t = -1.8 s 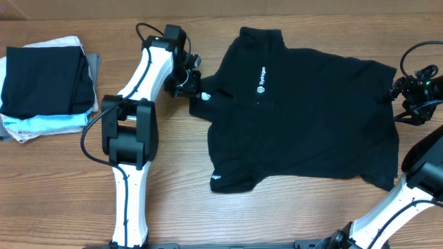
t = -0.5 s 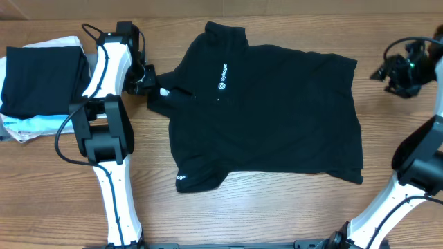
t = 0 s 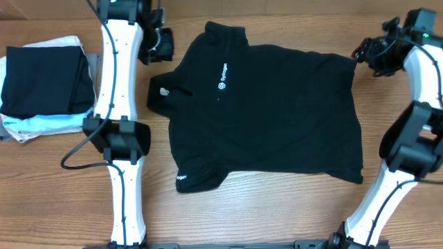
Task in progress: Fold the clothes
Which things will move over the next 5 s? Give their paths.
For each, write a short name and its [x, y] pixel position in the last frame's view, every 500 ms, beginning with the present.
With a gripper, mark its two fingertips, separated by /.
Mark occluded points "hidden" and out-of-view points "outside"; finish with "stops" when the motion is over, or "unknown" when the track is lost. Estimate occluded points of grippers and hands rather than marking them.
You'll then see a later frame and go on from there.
robot's left gripper: [162, 61]/[171, 59] [176, 62]/[181, 61] [175, 62]/[181, 61] [179, 63]/[185, 62] [178, 62]/[184, 62] [178, 59]/[185, 58] [194, 34]/[195, 34] [181, 52]/[181, 52] [195, 48]/[196, 48] [191, 91]/[191, 91] [190, 100]/[190, 100]
robot's right gripper: [351, 58]/[368, 65] [343, 73]/[343, 73] [353, 65]/[353, 65] [350, 60]/[350, 60] [345, 72]/[345, 72] [351, 58]/[352, 58] [360, 50]/[368, 53] [393, 50]/[405, 58] [386, 119]/[402, 132] [355, 150]/[368, 168] [349, 156]/[359, 174]

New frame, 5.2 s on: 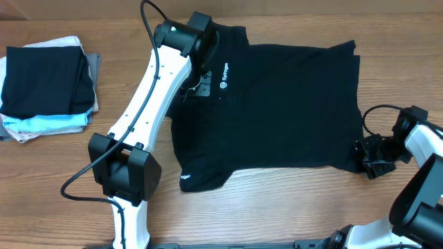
black polo shirt: [261, 107] [261, 107] [261, 107] [261, 107] [261, 107] [261, 107] [261, 108] [260, 113] [258, 118] [260, 111] [261, 102]
robot's left gripper: [190, 100]/[191, 100] [186, 99]/[194, 100] [184, 107]/[196, 107] [181, 149]/[191, 149] [177, 181]/[190, 178] [174, 190]/[191, 185] [185, 188]/[185, 187] [177, 195]/[177, 195] [171, 203]/[171, 203] [175, 170]/[175, 170] [182, 134]/[182, 134]
robot's right gripper: [349, 154]/[358, 172] [355, 165]/[357, 170] [356, 167]/[358, 170] [355, 167]/[357, 171] [355, 166]/[357, 170] [355, 166]/[357, 170] [356, 169]/[356, 169] [357, 175]/[357, 175] [364, 175]/[364, 176] [379, 152]/[379, 152] [376, 122]/[376, 122]

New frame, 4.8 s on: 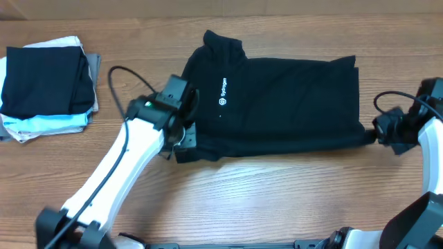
robot's left gripper: [180, 143]/[180, 143] [179, 114]/[179, 114] [184, 92]/[184, 92] [189, 94]/[190, 94] [184, 67]/[195, 66] [207, 109]/[207, 109] [205, 126]/[205, 126] [202, 123]/[202, 123] stops
robot's right gripper: [376, 135]/[376, 135] [365, 112]/[365, 112] [353, 113]/[353, 113] [353, 106]/[356, 109] [343, 85]/[357, 100] [323, 111]/[324, 111] [314, 121]/[314, 121] [316, 115]/[316, 115] [317, 118]/[318, 118] [321, 100]/[323, 101] [324, 88]/[336, 94]

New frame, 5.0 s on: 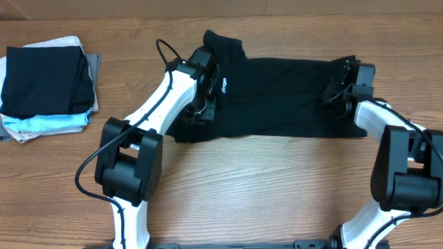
robot's left gripper: [200, 122]/[200, 122] [193, 130]/[194, 130] [176, 131]/[184, 132] [174, 137]/[184, 137] [176, 136]/[187, 136] [176, 136]/[186, 136] [178, 136]/[178, 136] [167, 126]/[167, 126] [162, 127]/[167, 127] [161, 89]/[178, 89] [205, 112]/[205, 112]
robot's right gripper: [324, 88]/[336, 94] [338, 104]/[357, 114] [346, 117]/[365, 131] [341, 119]/[363, 133] [346, 122]/[367, 133] [350, 128]/[359, 133] [352, 129]/[357, 132] [354, 130]/[359, 132] [348, 128]/[374, 141] [353, 102]/[383, 117] [351, 105]/[362, 112]

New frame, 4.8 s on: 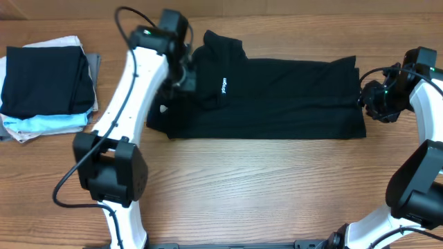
robot's left gripper: [188, 95]/[188, 95] [216, 119]/[216, 119] [216, 110]/[216, 110] [217, 106]/[217, 106] [217, 92]/[217, 92] [217, 95]/[217, 95] [217, 95]/[217, 95] [221, 87]/[221, 87] [221, 76]/[221, 76] [218, 71]/[223, 72] [192, 25]/[210, 27]
robot's right gripper: [352, 105]/[364, 113] [350, 104]/[363, 112] [349, 103]/[364, 113] [348, 102]/[365, 113] [349, 102]/[360, 109] [342, 108]/[343, 109] [341, 110]/[342, 111] [339, 109]/[340, 110] [340, 98]/[342, 99] [334, 98]/[341, 102] [352, 60]/[366, 68]

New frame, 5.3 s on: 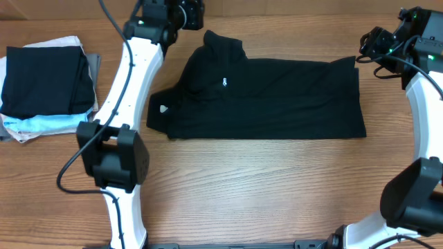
black polo shirt: [260, 96] [260, 96] [260, 96] [260, 96] [260, 96] [260, 96] [260, 96] [260, 97] [260, 100] [259, 106] [258, 115]
robot's left gripper: [186, 8]/[205, 8] [208, 41]/[221, 40] [204, 33]/[220, 33] [201, 41]/[210, 42] [201, 42]/[210, 43] [201, 45]/[209, 46] [204, 47]/[206, 47] [203, 41]/[204, 41] [198, 49]/[198, 49] [191, 71]/[191, 71] [187, 89]/[187, 89]
robot's right gripper: [360, 42]/[376, 50] [341, 69]/[356, 75] [341, 74]/[356, 81] [340, 76]/[356, 83] [342, 65]/[361, 72] [339, 66]/[358, 71] [349, 70]/[350, 70] [344, 70]/[345, 70] [350, 70]/[350, 70] [359, 93]/[359, 93] [357, 106]/[357, 106]

